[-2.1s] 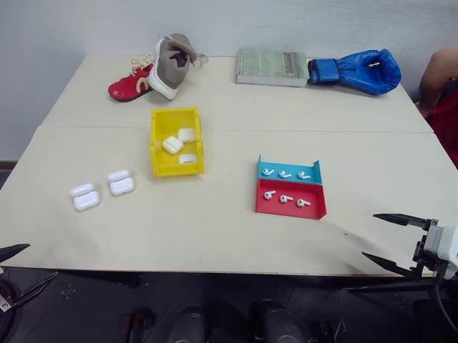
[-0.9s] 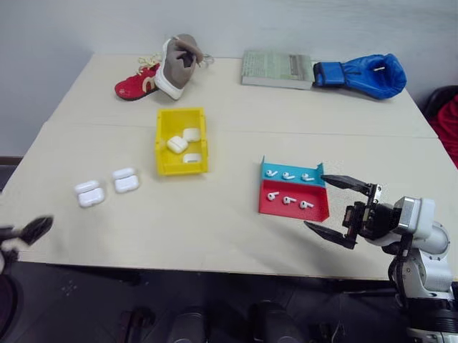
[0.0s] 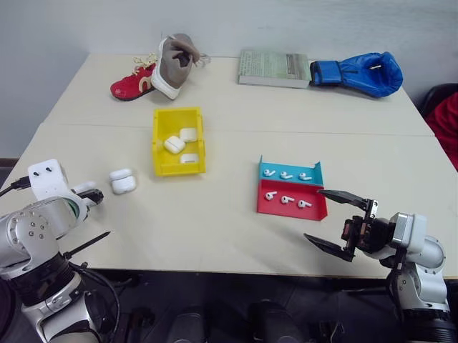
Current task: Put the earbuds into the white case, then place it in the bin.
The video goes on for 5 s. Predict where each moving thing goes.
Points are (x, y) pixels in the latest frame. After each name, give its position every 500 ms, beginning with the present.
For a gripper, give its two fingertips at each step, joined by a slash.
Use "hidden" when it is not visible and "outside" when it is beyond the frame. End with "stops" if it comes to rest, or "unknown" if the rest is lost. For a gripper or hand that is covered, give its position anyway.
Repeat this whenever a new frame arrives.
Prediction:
white earbud case: (86, 195) (90, 193) (92, 191) (77, 175) (77, 163) (149, 188) (220, 214) (233, 223) stops
white earbud: (303, 204) (308, 206) (309, 206) (309, 206) (309, 206) (311, 207) (312, 207) (315, 207) (313, 206) stops
white earbud: (304, 177) (309, 178) (311, 179) (311, 179) (311, 179) (312, 179) (313, 179) (317, 179) (314, 178) (311, 177) hidden
left gripper: (102, 196)/(74, 202) (107, 196)/(79, 200) (108, 193)/(82, 198) (97, 179)/(69, 182) (98, 172)/(70, 169) (164, 205)/(143, 184) (229, 238)/(216, 200) (241, 248)/(229, 208) stops
right gripper: (317, 191)/(303, 234) (318, 191)/(304, 234) (321, 194)/(307, 237) (326, 195)/(310, 236) (331, 194)/(315, 234) (341, 194)/(326, 231) (351, 193)/(337, 228) (315, 193)/(309, 220) (310, 198)/(310, 214) stops

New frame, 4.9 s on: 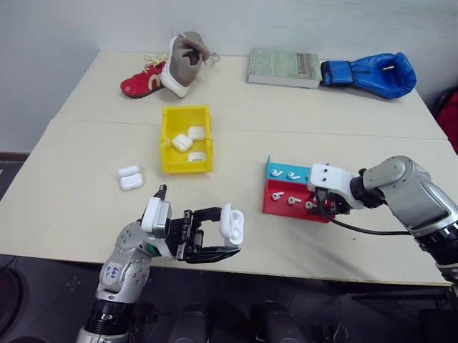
white earbud case: (232, 225) (230, 225) (230, 216) (234, 201) (238, 188) (239, 186) (240, 185) (241, 186) (240, 191) (232, 192) (223, 195)
white earbud: (311, 205) (311, 205) (311, 197) (285, 171) (252, 167) (252, 167) (255, 167) (255, 170) (249, 184) (241, 185) (230, 188)
left gripper: (241, 249)/(228, 210) (240, 249)/(227, 210) (240, 240)/(226, 202) (244, 229)/(230, 187) (249, 218)/(234, 176) (250, 215)/(235, 175) (252, 214)/(235, 173) (253, 214)/(236, 174) (250, 219)/(235, 177) (243, 219)/(228, 180) (235, 219)/(219, 183)
right gripper: (310, 199)/(309, 212) (310, 201)/(307, 210) (309, 192)/(306, 202) (279, 163)/(277, 178) (246, 157)/(242, 174) (246, 158)/(243, 174) (250, 158)/(247, 174) (250, 161)/(248, 177) (255, 150)/(248, 198) (286, 149)/(278, 199) (320, 151)/(310, 190)

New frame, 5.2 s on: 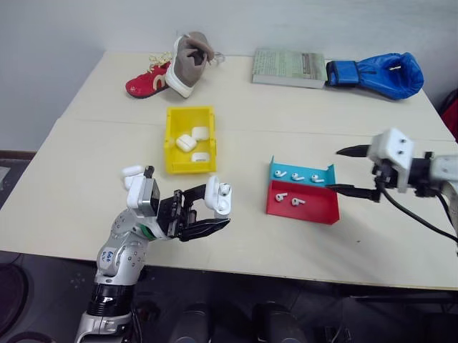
white earbud case: (218, 197) (225, 196) (227, 196) (227, 195) (226, 194) (225, 194) (225, 194) (227, 190) (232, 180) (236, 171) (234, 174)
white earbud: (225, 189) (231, 189) (232, 188) (233, 186) (232, 186) (231, 185) (230, 185) (233, 181) (237, 172) (241, 164) (239, 167)
white earbud: (317, 179) (315, 177) (312, 176) (313, 175) (312, 174) (311, 174) (309, 174) (302, 167) (273, 166) (245, 165) (241, 175)
left gripper: (230, 219)/(215, 185) (237, 219)/(220, 185) (239, 218)/(222, 184) (240, 217)/(222, 183) (239, 216)/(221, 183) (239, 216)/(220, 182) (238, 216)/(220, 182) (241, 211)/(222, 178) (245, 201)/(226, 170) (249, 193)/(231, 162) (246, 196)/(229, 165)
right gripper: (336, 152)/(325, 186) (314, 154)/(312, 181) (314, 156)/(315, 178) (312, 162)/(314, 179) (310, 166)/(312, 179) (309, 169)/(310, 178) (307, 170)/(307, 179) (299, 162)/(299, 171) (272, 161)/(270, 171) (246, 160)/(241, 172) (265, 169)/(265, 184)

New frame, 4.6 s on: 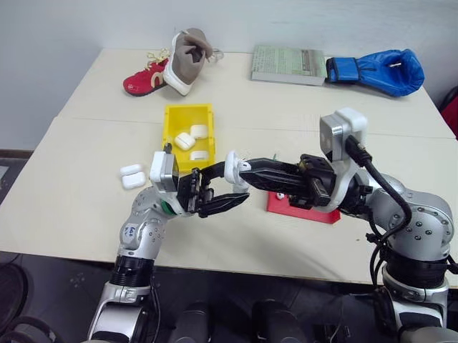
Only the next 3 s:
white earbud case: (237, 172) (234, 175) (235, 179) (269, 204) (265, 201) (227, 161) (189, 121)
white earbud: (244, 167) (240, 176) (240, 186) hidden hidden hidden hidden
left gripper: (250, 194)/(232, 162) (246, 196)/(229, 165) (245, 200)/(230, 168) (273, 220)/(269, 189) (268, 217)/(266, 187) (234, 173)/(223, 153) (200, 129)/(180, 118)
right gripper: (244, 161)/(239, 174) (269, 170)/(268, 186) (295, 180)/(297, 196) (263, 186)/(266, 191) (290, 202)/(291, 206) (327, 185)/(310, 203) (364, 169)/(328, 201)

